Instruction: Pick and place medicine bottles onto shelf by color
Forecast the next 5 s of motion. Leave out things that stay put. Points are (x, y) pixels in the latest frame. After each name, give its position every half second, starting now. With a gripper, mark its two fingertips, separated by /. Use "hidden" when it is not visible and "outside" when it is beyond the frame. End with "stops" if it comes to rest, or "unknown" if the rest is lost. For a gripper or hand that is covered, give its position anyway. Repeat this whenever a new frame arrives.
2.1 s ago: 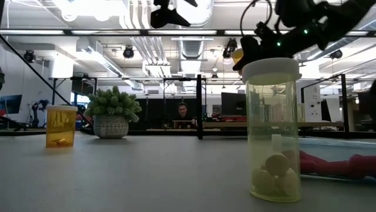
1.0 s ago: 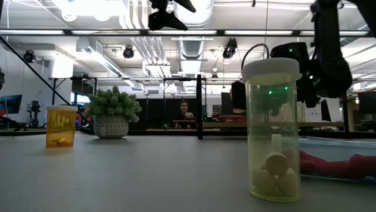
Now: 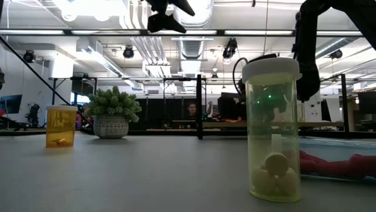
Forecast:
robot's left gripper: (184, 31)/(192, 16) (184, 31)/(191, 17) (184, 32)/(191, 17) (183, 32)/(191, 18) (183, 32)/(191, 18) (183, 32)/(191, 18) (181, 34)/(188, 20) (180, 35)/(187, 21) (180, 35)/(187, 21) (179, 36)/(186, 23) (175, 39)/(182, 25)
robot's right gripper: (227, 116)/(236, 116) (224, 115)/(233, 116) (222, 119)/(231, 119) (223, 120)/(232, 120) (225, 121)/(234, 121) (225, 122)/(235, 122) (224, 120)/(236, 120) (233, 119)/(245, 119) (229, 114)/(241, 115) (228, 115)/(239, 116) (231, 108)/(241, 109)

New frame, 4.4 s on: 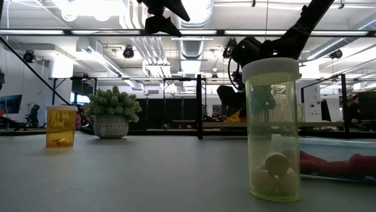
robot's left gripper: (180, 35)/(187, 22) (175, 39)/(182, 25) (177, 38)/(182, 25) (184, 36)/(191, 25) (187, 33)/(195, 22) (187, 33)/(194, 23) (187, 34)/(194, 23) (186, 35)/(193, 25) (186, 35)/(193, 25) (186, 36)/(193, 26) (185, 38)/(192, 28)
robot's right gripper: (228, 115)/(239, 116) (231, 114)/(241, 115) (233, 99)/(242, 101) (233, 86)/(242, 88) (240, 72)/(250, 75) (239, 72)/(247, 75) (234, 90)/(244, 93) (230, 89)/(238, 92) (233, 90)/(236, 91) (230, 109)/(232, 110) (227, 115)/(229, 115)

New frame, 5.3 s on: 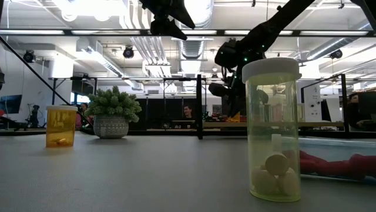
clear blue bottle with red pills: (332, 159) (332, 159) (332, 159) (332, 159) (332, 159) (332, 159) (332, 159) (332, 159) (334, 158) (304, 92) (274, 26)
robot's left gripper: (185, 38)/(192, 28) (183, 40)/(190, 30) (185, 34)/(192, 19) (179, 28)/(188, 2) outside outside outside outside outside outside outside
robot's right gripper: (229, 115)/(231, 116) (225, 106)/(227, 106) (218, 74)/(220, 76) (221, 55)/(222, 57) (232, 36)/(234, 39) (258, 20)/(259, 26) (300, 40)/(299, 65) (280, 91)/(282, 109) (301, 151)/(300, 155) (296, 156)/(296, 157) (253, 30)/(254, 41)

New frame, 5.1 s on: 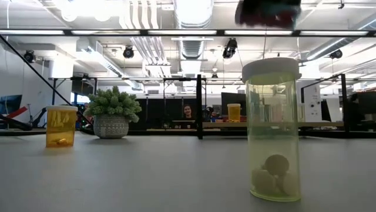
robot's right gripper: (249, 12)/(251, 23) outside outside outside outside outside outside outside outside outside outside

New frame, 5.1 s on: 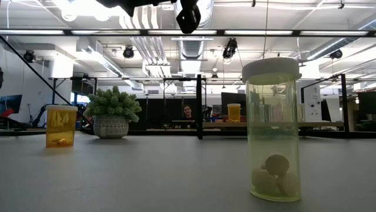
clear blue bottle with red pills: hidden hidden (256, 25) (263, 69) (266, 97) (267, 103) (268, 109) stops
robot's left gripper: outside outside (222, 8)/outside (217, 18)/outside (212, 26)/(216, 10) (209, 30)/(213, 16) (208, 31)/(212, 17) (207, 32)/(211, 18) stops
robot's right gripper: outside outside (253, 26)/(254, 30) (261, 78)/(264, 80) (260, 103)/(265, 104) (260, 108)/(265, 109) (261, 109)/(266, 110) (261, 112)/(266, 112) (259, 115)/(264, 115) (259, 115)/(264, 115) (254, 101)/(262, 102)

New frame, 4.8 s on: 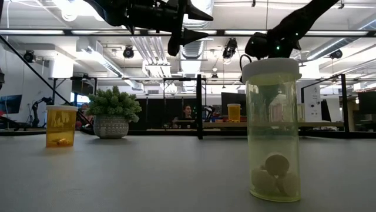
robot's left gripper: (206, 33)/(210, 20) (207, 34)/(211, 20) (210, 32)/(213, 16) (210, 44)/(215, 23) (151, 70)/(167, 45) (39, 63)/(66, 42) outside outside outside outside (65, 74)/(82, 69)
robot's right gripper: (254, 107)/(261, 107) (249, 86)/(257, 87) (239, 71)/(248, 74) (230, 56)/(239, 61) (248, 55)/(255, 60) (269, 51)/(271, 55) (277, 56)/(279, 60) (276, 56)/(278, 60) (271, 55)/(273, 58) (270, 54)/(272, 58) (263, 35)/(264, 41)

